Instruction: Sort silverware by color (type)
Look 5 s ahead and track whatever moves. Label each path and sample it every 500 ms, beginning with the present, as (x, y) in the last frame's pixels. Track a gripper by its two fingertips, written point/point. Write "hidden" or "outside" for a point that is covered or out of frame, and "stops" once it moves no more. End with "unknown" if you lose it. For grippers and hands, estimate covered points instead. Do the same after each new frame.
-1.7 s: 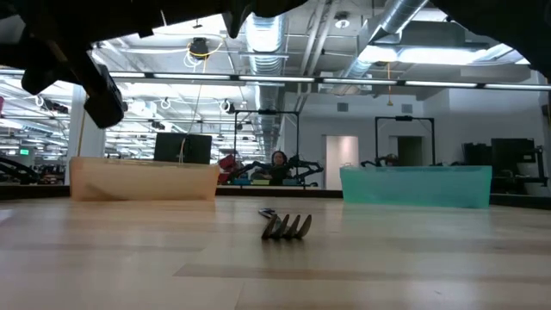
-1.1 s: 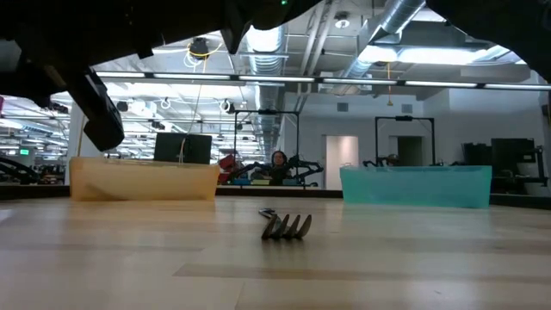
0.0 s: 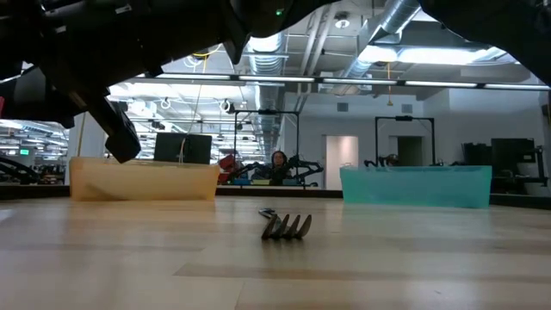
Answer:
silver metal fork: (281, 224) (281, 224) (281, 224) (281, 224) (281, 224) (281, 224) (281, 224) (281, 224) (281, 224) (281, 224) (245, 226)
pink plastic bin: (1, 108) (1, 108) (2, 116) (3, 119) (5, 134) stops
robot's left gripper: (106, 94)/(106, 94) (106, 94)/(106, 94) (106, 94)/(106, 94) (106, 94)/(106, 94) (106, 94)/(106, 94) (106, 94)/(106, 94) (104, 96)/(104, 96) (104, 96)/(104, 96) (96, 104)/(96, 104) stops
robot's right gripper: outside outside outside outside outside outside (228, 56)/(246, 67) (322, 79)/(349, 86) (276, 122)/(316, 133) (261, 196)/(304, 200) (268, 227)/(312, 228)

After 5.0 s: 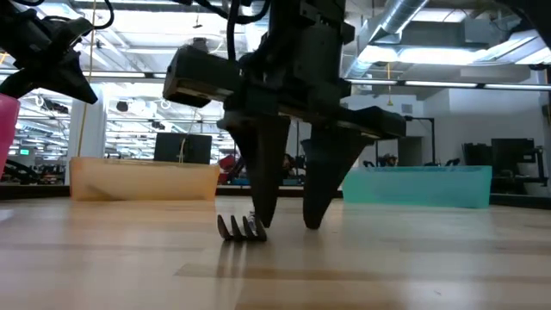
silver metal fork: (245, 226) (226, 226) (231, 226) (220, 228) (226, 228) (249, 229) (237, 211) (203, 181) (173, 155) (166, 146) (156, 127)
robot's right gripper: (268, 227)/(312, 228) (250, 206)/(289, 210) (227, 196)/(265, 202) (214, 237)/(259, 242) (244, 242)/(271, 243) (260, 244)/(262, 244) (246, 207)/(249, 207) (203, 167)/(204, 167) (172, 157)/(173, 157) (181, 159)/(181, 159) (160, 135)/(161, 135)

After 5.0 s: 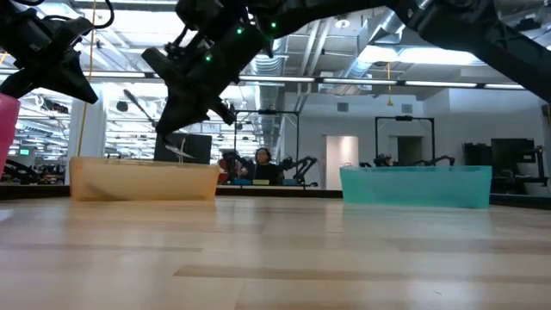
silver metal fork: (156, 127) (146, 89) (150, 67) (156, 69) (152, 107) (158, 121) (154, 140) (152, 148) (153, 149) (156, 142) (166, 127)
robot's right gripper: (160, 135)/(161, 135) (151, 99)/(151, 99) (150, 74)/(151, 75) (158, 75)/(158, 75) (155, 117)/(155, 117) (163, 129)/(164, 129) (166, 157)/(166, 157) (163, 156)/(163, 155) (164, 158)/(164, 157) (167, 151)/(167, 151) (174, 141)/(174, 141)

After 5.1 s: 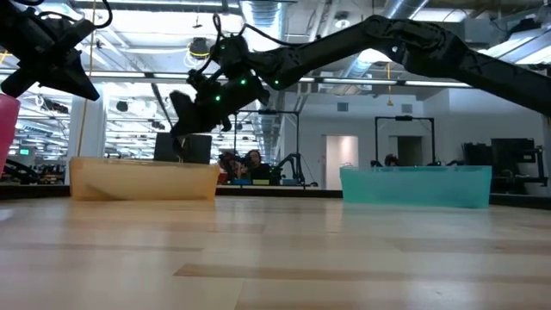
silver metal fork: (169, 123) (150, 99) (151, 118) (149, 134) (146, 145) (148, 150) (140, 155) (138, 154) (138, 180) (138, 189) (138, 189)
robot's right gripper: (173, 135)/(173, 135) (151, 107)/(151, 107) (143, 120)/(143, 120) (145, 134)/(145, 135) (148, 152)/(149, 152) (156, 163)/(157, 163) (150, 165)/(150, 165) (148, 166)/(148, 164) (151, 169)/(152, 166) (151, 167)/(156, 160) (160, 122)/(166, 119)

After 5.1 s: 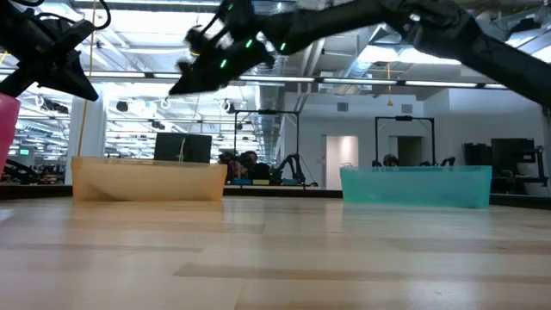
robot's left gripper: (98, 100)/(98, 100) (118, 77)/(118, 77) (122, 65)/(122, 65) (117, 17)/(117, 17) outside outside (98, 18)/(98, 18) (117, 41)/(117, 41) (134, 61)/(134, 61) (119, 62)/(119, 62) (125, 66)/(125, 66)
robot's right gripper: (166, 101)/(172, 100) outside/(239, 1) outside outside outside outside (441, 12)/(441, 24) (430, 53)/(429, 62) (428, 64)/(427, 72) (426, 92)/(426, 99) (426, 93)/(426, 100)

